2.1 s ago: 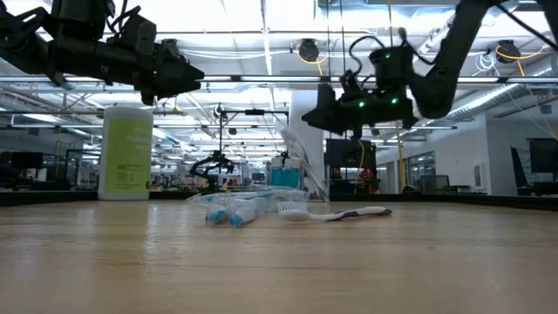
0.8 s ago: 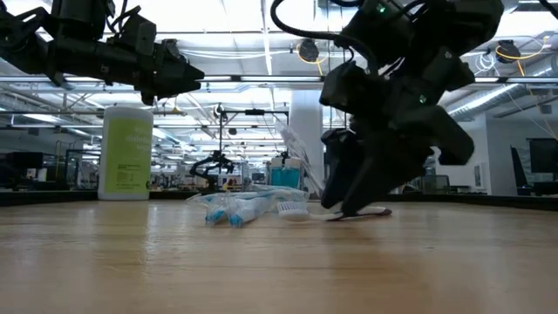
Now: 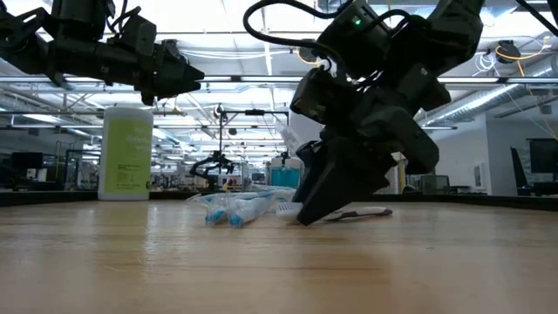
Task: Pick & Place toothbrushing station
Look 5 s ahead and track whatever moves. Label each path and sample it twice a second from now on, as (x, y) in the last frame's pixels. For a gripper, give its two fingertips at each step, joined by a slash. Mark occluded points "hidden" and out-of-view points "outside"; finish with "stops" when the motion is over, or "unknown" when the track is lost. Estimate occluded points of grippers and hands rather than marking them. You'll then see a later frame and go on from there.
purple and white toothbrush: (334, 212) (337, 213) (329, 139) (315, 92) (312, 122) (309, 140) (304, 147) (301, 155) (301, 160) (302, 136) (304, 113)
robot's right gripper: (316, 238)/(305, 234) (307, 235)/(306, 234) (283, 129)/(283, 129) (283, 63)/(284, 64) (294, 91)/(294, 92) (296, 116)/(296, 116) (289, 119)/(291, 121) (284, 136)/(291, 143) (284, 142)/(291, 145) (292, 136)/(293, 136) (293, 115)/(293, 115)

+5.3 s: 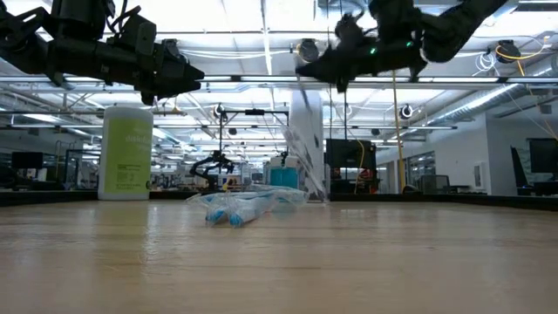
purple and white toothbrush: (305, 99) hidden hidden hidden hidden (337, 84) (337, 108) (331, 120) (321, 129) (316, 148) (315, 159)
robot's right gripper: (297, 73)/(297, 74) outside outside outside outside (337, 55)/(337, 56) (336, 87)/(336, 87) (321, 83)/(321, 83) (316, 100)/(316, 100) (311, 129)/(311, 129) (310, 139)/(311, 139)

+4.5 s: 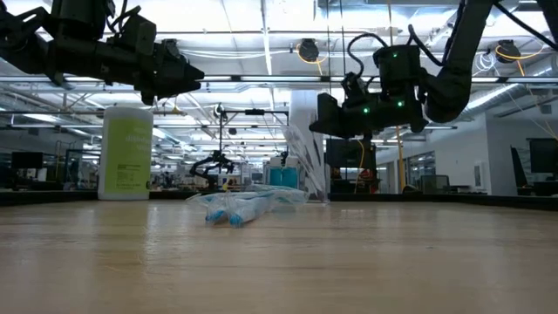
purple and white toothbrush: (316, 148) (315, 159) (310, 163) stops
robot's left gripper: (202, 84)/(205, 74) (202, 84)/(205, 74) (202, 84)/(205, 74) (202, 84)/(205, 74) (203, 77)/(206, 66) (216, 95)/(218, 79) (262, 146)/(272, 139) (274, 189)/(286, 188) (281, 188)/(294, 185) (278, 198)/(291, 197) (279, 204)/(287, 204)
robot's right gripper: (311, 129)/(311, 129) (310, 139)/(311, 139) (307, 130)/(314, 134) (306, 63)/(305, 75) (363, 41)/(356, 54) (398, 31)/(389, 43) (400, 36)/(392, 48) (399, 37)/(391, 49) (398, 40)/(390, 52) (397, 40)/(390, 52) (395, 44)/(389, 55)

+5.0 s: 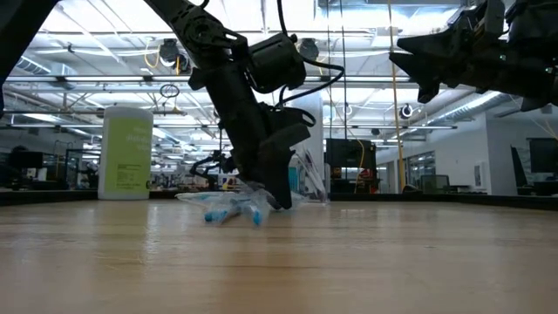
wrapped light blue toothbrush: (242, 200) (249, 140) (238, 54) (240, 84) (244, 111) (252, 124) (260, 136) (266, 149) (266, 158) (266, 166) (266, 166)
robot's left gripper: (279, 204)/(287, 204) (294, 143)/(295, 143) (261, 35)/(262, 35) (237, 71)/(237, 70) (261, 84)/(261, 83) (276, 115)/(276, 114) (274, 124)/(276, 122) (274, 125)/(276, 123) (274, 126)/(277, 122) (270, 115)/(278, 106) (258, 121)/(266, 111)
robot's right gripper: (395, 44)/(389, 55) (395, 45)/(388, 57) (394, 50)/(388, 61) (392, 53)/(387, 63) (391, 56)/(386, 67) (390, 60)/(385, 71) (390, 62)/(385, 73) (390, 62)/(385, 73) (390, 64)/(385, 74) stops

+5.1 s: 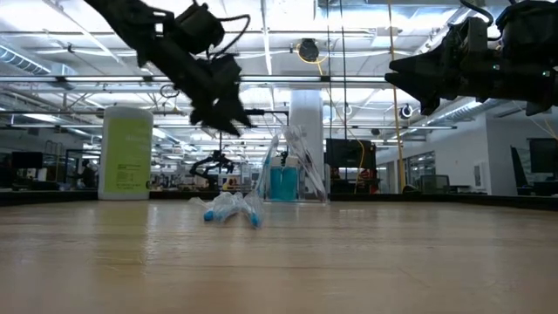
wrapped blue and white toothbrush: (216, 208) (216, 208) (167, 208) (164, 208) (164, 208) (161, 207) (155, 206) (183, 82) hidden hidden hidden
wrapped blue and white toothbrush: (228, 208) (228, 208) (225, 208) (221, 207) (221, 207) (218, 207) stops
robot's left gripper: (241, 135)/(252, 126) (221, 170)/(237, 161) (207, 215)/(225, 202) (173, 187)/(189, 181) (188, 194)/(207, 196) (189, 215)/(206, 219) (194, 216)/(195, 216) (225, 58)/(225, 57) outside outside outside

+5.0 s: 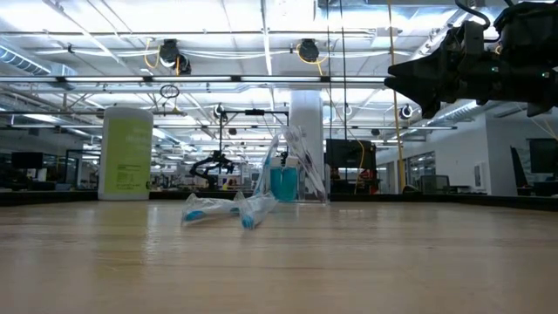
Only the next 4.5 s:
wrapped blue and white toothbrush: hidden hidden (182, 16) (213, 51) (230, 82) (234, 92) (259, 117) (261, 138) (259, 151) (257, 159)
robot's left gripper: outside outside outside (229, 29)/(229, 29) (254, 76)/(255, 76) (240, 70)/(241, 70) (267, 97)/(267, 97) (270, 120)/(270, 120) (269, 132)/(270, 132) (268, 151)/(269, 151)

